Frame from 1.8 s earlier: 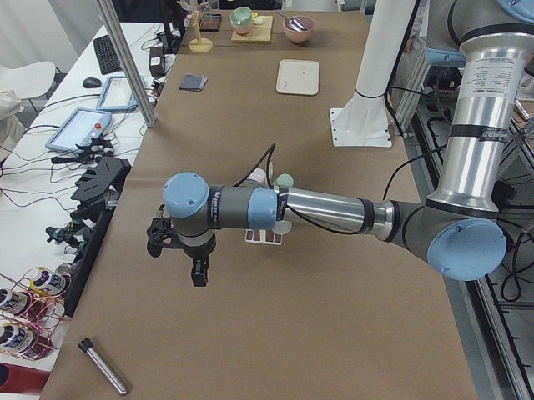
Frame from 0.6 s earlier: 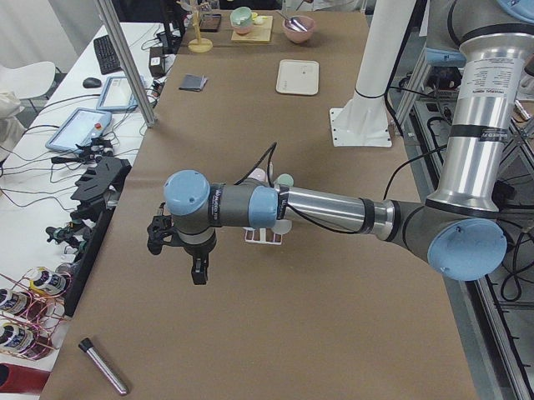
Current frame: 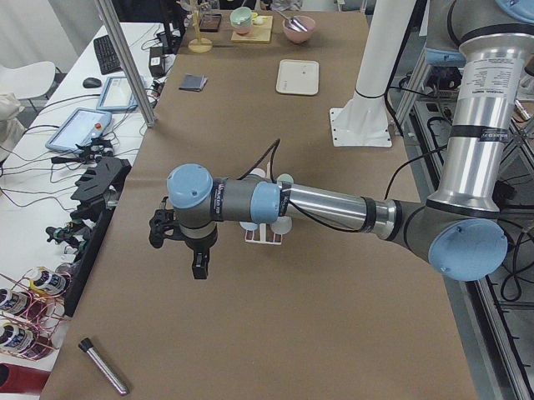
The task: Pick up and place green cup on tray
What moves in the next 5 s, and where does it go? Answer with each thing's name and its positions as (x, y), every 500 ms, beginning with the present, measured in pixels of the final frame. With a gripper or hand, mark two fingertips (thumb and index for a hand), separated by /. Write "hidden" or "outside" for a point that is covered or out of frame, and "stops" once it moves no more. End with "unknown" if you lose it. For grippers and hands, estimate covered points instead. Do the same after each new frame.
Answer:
green-handled reacher stick: hidden hidden hidden hidden (75, 27) (71, 33) (63, 44) (55, 55) hidden hidden hidden
robot's left gripper: (204, 274)/(208, 243) (209, 247)/(215, 219) (213, 222)/(222, 197) (219, 203)/(230, 182) (229, 189)/(239, 168) (232, 182)/(242, 162) (238, 175)/(250, 158) (249, 164)/(264, 152) (260, 157)/(277, 148) (268, 158)/(285, 150) (278, 158)/(296, 154)
robot's right gripper: (270, 10)/(272, 3) (270, 18)/(273, 11) (273, 25)/(276, 18) (280, 30)/(282, 23) (285, 37)/(287, 30) (288, 45)/(290, 38) (290, 54)/(292, 46) (292, 58)/(294, 50) (294, 61)/(295, 54) (296, 62)/(296, 55) (296, 62)/(297, 58)

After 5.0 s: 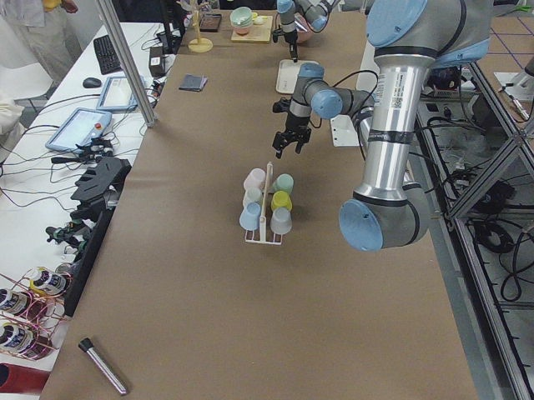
cream tray: (298, 77) (298, 77) (298, 77) (298, 77) (298, 77) (297, 76) (293, 72) (288, 71) (282, 70) (276, 70) (276, 78)
black keyboard: (108, 54) (108, 54) (108, 54) (108, 54) (108, 54) (110, 54) (120, 54) stops
green-handled reacher stick: hidden hidden (102, 17) (97, 27) (94, 36) (98, 35) (104, 37) stops
hand on the left: outside outside (55, 24)/(58, 30) (56, 39)/(59, 44) (57, 53)/(60, 57) (58, 55)/(62, 60) (63, 60)/(67, 65) (71, 64)/(76, 69) (80, 69)/(87, 74) (89, 73)/(98, 78) (93, 75)/(103, 80)
hand on the right: (68, 11)/(76, 12) outside outside outside (78, 22)/(86, 22) (90, 34)/(103, 27) (97, 33)/(105, 32) (100, 33)/(107, 33) stops
robot's left gripper: (278, 158)/(296, 154) (281, 156)/(300, 155) (287, 156)/(306, 159) (288, 157)/(309, 165) (289, 158)/(309, 168) (290, 163)/(310, 175) (288, 173)/(306, 187) (285, 174)/(301, 188) (280, 174)/(296, 189) (277, 175)/(292, 190) (275, 176)/(289, 192)
robot's right gripper: (296, 62)/(297, 58) (297, 63)/(297, 60) (297, 63)/(297, 61) (297, 62)/(297, 61) (297, 62)/(297, 61) (297, 61)/(297, 60) (294, 56)/(294, 55) (291, 48)/(291, 48) (287, 44)/(287, 44) (279, 47)/(280, 47) (277, 59)/(277, 59)

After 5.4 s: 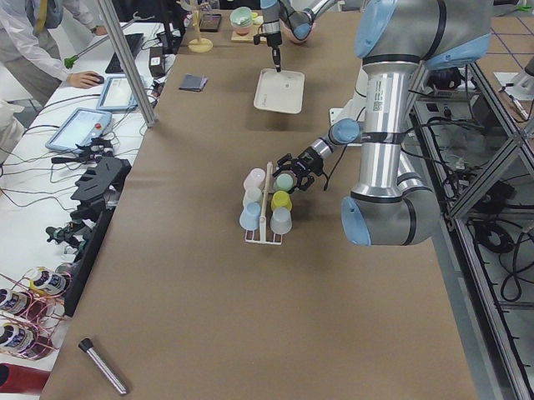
green cup: (283, 184) (282, 183) (281, 182) (281, 182) (281, 182) (280, 182) (280, 182) (279, 182) (279, 180) (280, 176) (281, 173)
cream tray: (279, 91) (282, 104) (280, 114) (279, 123) (279, 130) (279, 136) stops
hand on the right: (102, 34)/(110, 33) (102, 33)/(110, 32) (124, 37)/(132, 36) (129, 38)/(137, 39) (129, 39)/(137, 40) (122, 39)/(130, 39) (102, 34)/(110, 33) (101, 36)/(109, 34) (103, 37)/(111, 35) (115, 38)/(123, 38) (127, 39)/(136, 40)
robot's left gripper: (274, 178)/(288, 193) (273, 179)/(286, 193) (272, 181)/(283, 193) (271, 180)/(283, 194) (271, 181)/(282, 195) (269, 182)/(281, 196) (269, 183)/(280, 197) (269, 183)/(279, 196) (269, 181)/(278, 194) (269, 178)/(279, 190) (271, 172)/(281, 184)
robot's right gripper: (279, 71)/(279, 71) (280, 82)/(280, 82) (277, 93)/(277, 93) (272, 103)/(272, 103) (273, 110)/(273, 110) (275, 113)/(275, 112) (270, 107)/(271, 103) (263, 87)/(263, 82) (253, 61)/(250, 58) (255, 43)/(252, 39) (267, 35)/(264, 29)

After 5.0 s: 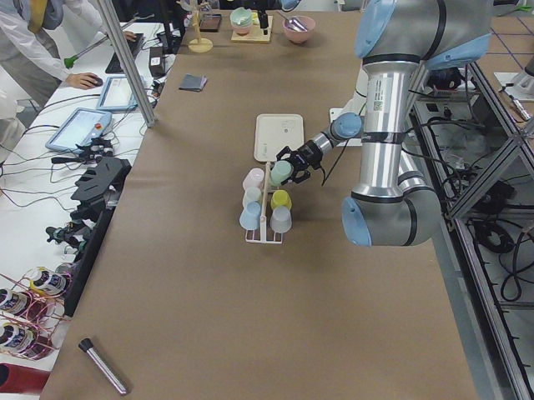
green cup: (281, 173) (283, 169) (283, 163) (283, 152) (282, 142) (283, 136) (285, 136) (287, 135) (283, 129) (278, 127) (273, 127)
hand on the right: (128, 39)/(136, 40) (115, 36)/(132, 33) (106, 35)/(127, 30) (105, 37)/(121, 33) (105, 38)/(115, 37) stops
robot's left gripper: (271, 172)/(281, 184) (273, 169)/(283, 182) (274, 160)/(285, 173) (274, 150)/(284, 164) (273, 136)/(282, 149) (273, 129)/(282, 138) (275, 132)/(285, 136) (277, 133)/(285, 131) (273, 129)/(280, 125) (268, 126)/(274, 122) (265, 126)/(271, 122)
robot's right gripper: (267, 34)/(264, 28) (270, 21)/(267, 13) (274, 7)/outside (275, 4)/outside (273, 4)/outside (274, 4)/outside (278, 5)/outside (281, 6)/outside stops

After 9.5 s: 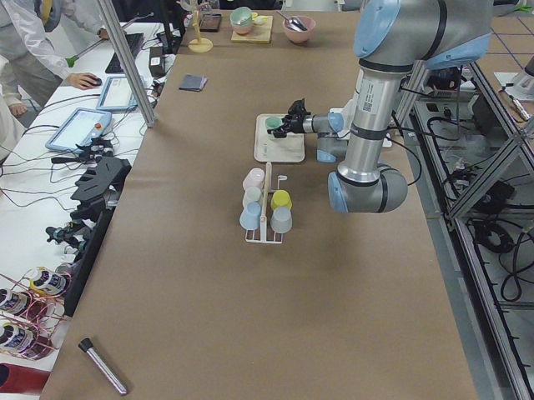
robot's left gripper: (269, 133)/(276, 124) (269, 133)/(277, 122) (269, 126)/(278, 114) (268, 119)/(276, 107) (262, 109)/(271, 97) (238, 101)/(249, 90) (198, 109)/(211, 96) (177, 152)/(188, 132) (177, 203)/(186, 178) (185, 239)/(195, 212) (196, 262)/(204, 233)

